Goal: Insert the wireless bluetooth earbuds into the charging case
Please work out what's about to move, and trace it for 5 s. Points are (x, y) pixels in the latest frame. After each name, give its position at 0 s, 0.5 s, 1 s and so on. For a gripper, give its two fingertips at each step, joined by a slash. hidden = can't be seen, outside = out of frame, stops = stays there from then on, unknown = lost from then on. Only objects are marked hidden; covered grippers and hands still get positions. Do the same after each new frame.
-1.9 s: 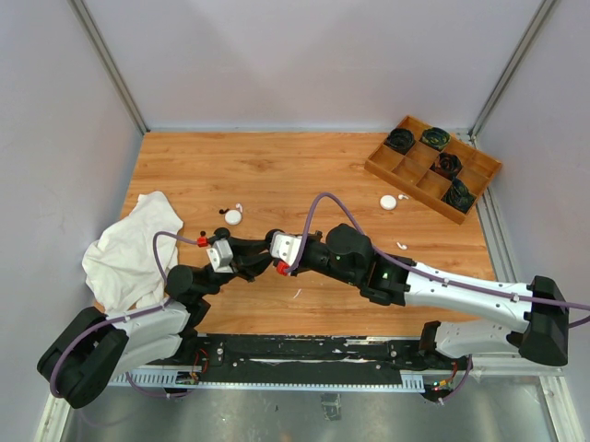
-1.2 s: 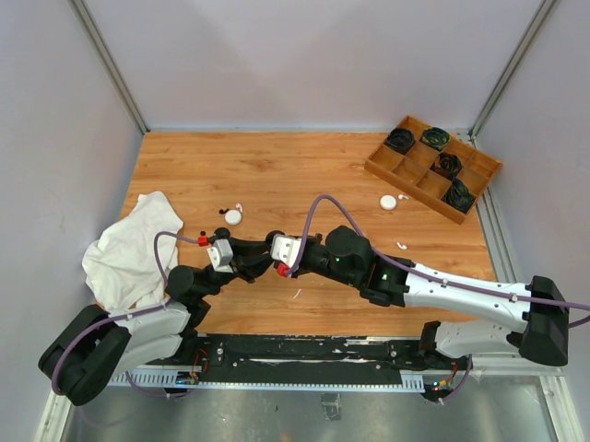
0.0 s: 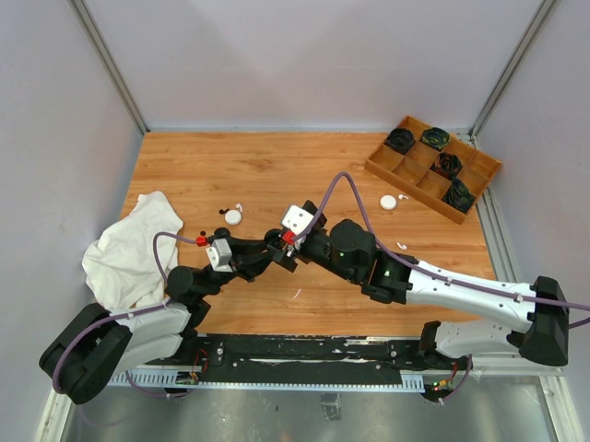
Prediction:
black round charging case: (274, 239) (274, 239) (274, 239) (275, 239) (280, 245) (282, 246) (285, 246) (292, 245) (303, 241) (313, 238) (313, 243)
robot's left gripper: (278, 241)/(282, 248) (278, 240)/(282, 248) (278, 241)/(282, 248) (278, 241)/(282, 248) (283, 247)/(286, 255) (285, 250)/(288, 257) (287, 247)/(290, 254) (291, 237)/(295, 243) (303, 235)/(307, 236) (315, 240)/(319, 239) (312, 249)/(319, 245)
robot's right gripper: (268, 244)/(287, 213) (270, 238)/(293, 209) (277, 239)/(300, 210) (282, 244)/(302, 213) (287, 260)/(294, 224) (281, 272)/(280, 237) (288, 272)/(286, 238) (298, 264)/(305, 230) (319, 252)/(341, 227) (331, 252)/(355, 229) (330, 250)/(355, 228)

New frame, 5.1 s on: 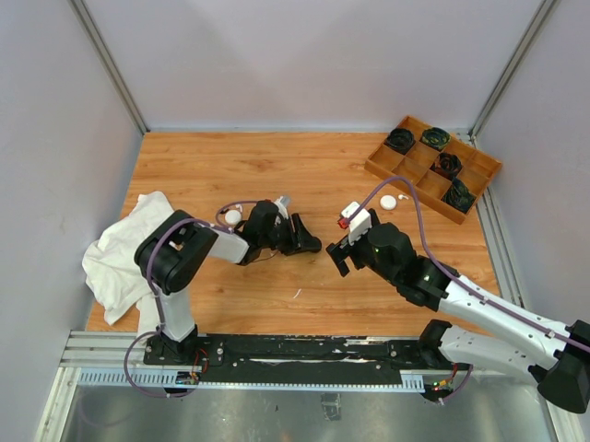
white round charging case: (388, 202) (388, 202) hidden (388, 202) (388, 202) (388, 204) (388, 205) (386, 208) (384, 209) (384, 209) (376, 212)
robot's left gripper: (311, 248)/(320, 244) (292, 248)/(309, 243) (260, 223)/(285, 221) (240, 230)/(268, 230) (238, 226)/(266, 227) (238, 226)/(267, 227) (239, 226)/(268, 228) (240, 226)/(269, 228) (240, 226)/(268, 227) (241, 226)/(269, 227) (246, 228)/(274, 230)
robot's right gripper: (330, 250)/(356, 228) (334, 249)/(362, 226) (343, 231)/(374, 214) (368, 209)/(400, 202) (368, 201)/(394, 189) (368, 201)/(391, 188) (371, 214)/(390, 204) (378, 214)/(398, 209) (374, 208)/(394, 207) (375, 208)/(392, 207) (367, 211)/(382, 209)

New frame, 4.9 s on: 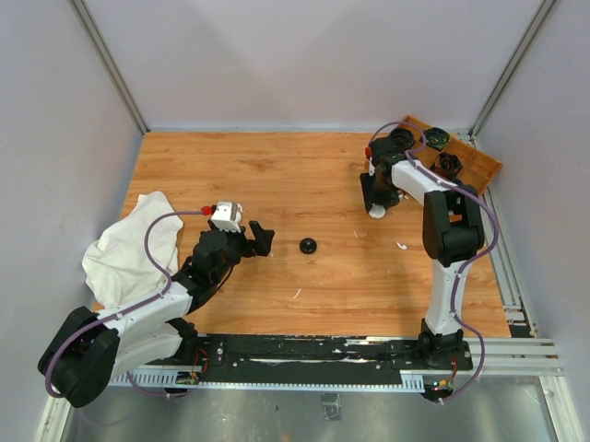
white round charging case: (377, 211) hidden hidden hidden hidden hidden hidden (295, 219) (296, 223) (297, 224) (297, 228)
robot's left gripper: (245, 227)/(272, 230) (261, 232)/(285, 234) (276, 233)/(294, 233) (287, 226)/(300, 227) (292, 222)/(303, 224) (295, 219)/(301, 220) (296, 222)/(299, 223) (294, 222)/(296, 223) (295, 226)/(296, 229) (295, 227)/(296, 230) (296, 230)/(297, 235)
robot's right gripper: (369, 210)/(384, 209) (348, 204)/(364, 201) (316, 208)/(332, 204) (302, 213)/(318, 210) (293, 215)/(308, 214) (290, 213)/(306, 214) (287, 215)/(310, 213) (304, 211)/(324, 199) (301, 222)/(309, 207) (299, 228)/(301, 218) (301, 230)/(302, 226)

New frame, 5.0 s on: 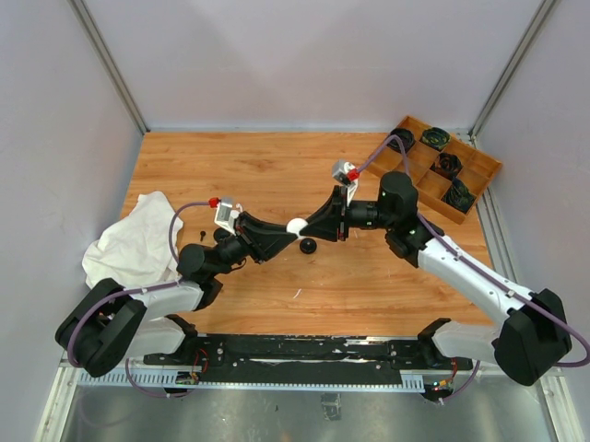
white round charging case: (297, 227) (301, 234) (301, 238) (300, 240) (298, 243) (297, 244) (295, 247) (292, 253) stops
robot's left gripper: (295, 230)/(296, 234) (300, 231)/(303, 244) (302, 238)/(304, 248) (303, 242)/(304, 248) (300, 244)/(301, 251) (299, 245)/(300, 253) (296, 252)/(297, 260) (293, 257)/(294, 265) stops
robot's right gripper: (301, 230)/(301, 225) (308, 235)/(308, 229) (304, 240)/(304, 235) (303, 242)/(304, 236) (301, 250)/(301, 230) (301, 246)/(302, 227) (301, 240)/(305, 221) (308, 232)/(321, 211) (364, 234)/(385, 230) (378, 230)/(399, 232) (378, 237)/(397, 240)

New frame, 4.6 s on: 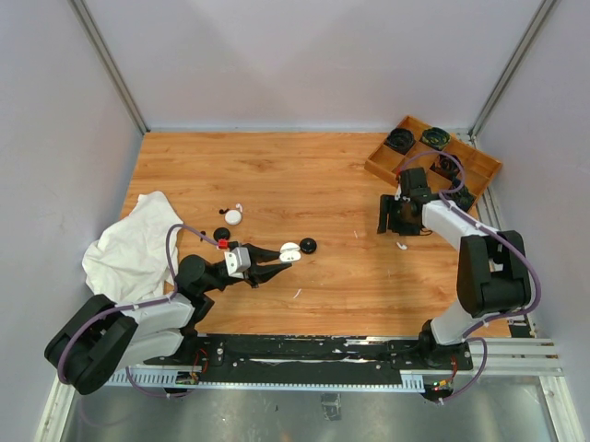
white round charging case: (289, 252) (290, 253) (290, 253) (290, 253) (290, 252) (290, 252) (286, 250) (283, 247) (279, 245) stops
robot's left gripper: (289, 255)/(291, 263) (289, 255)/(291, 263) (290, 256)/(292, 264) (290, 256)/(292, 264) (290, 256)/(292, 264) (289, 256)/(291, 264) (285, 252)/(288, 259) (282, 249)/(286, 256) (280, 248)/(283, 255) stops
robot's right gripper: (378, 231)/(398, 234) (378, 238)/(397, 241) (382, 244)/(403, 246) (398, 245)/(412, 247) (402, 247)/(409, 248) (402, 242)/(406, 243) (376, 219)/(381, 218) (338, 211)/(342, 208) (300, 224)/(303, 220) (283, 235)/(285, 231) (279, 237)/(281, 232)

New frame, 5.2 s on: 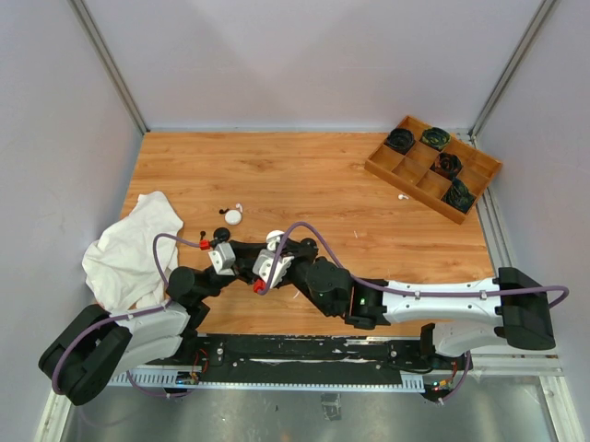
robot's right gripper: (277, 241)/(279, 236) (276, 244)/(279, 237) (274, 252)/(281, 238) (273, 252)/(288, 227) (270, 244)/(295, 217) (272, 239)/(298, 215) (278, 239)/(304, 215) (287, 236)/(313, 213) (321, 217)/(348, 199) (366, 206)/(390, 195) (388, 197)/(406, 190)

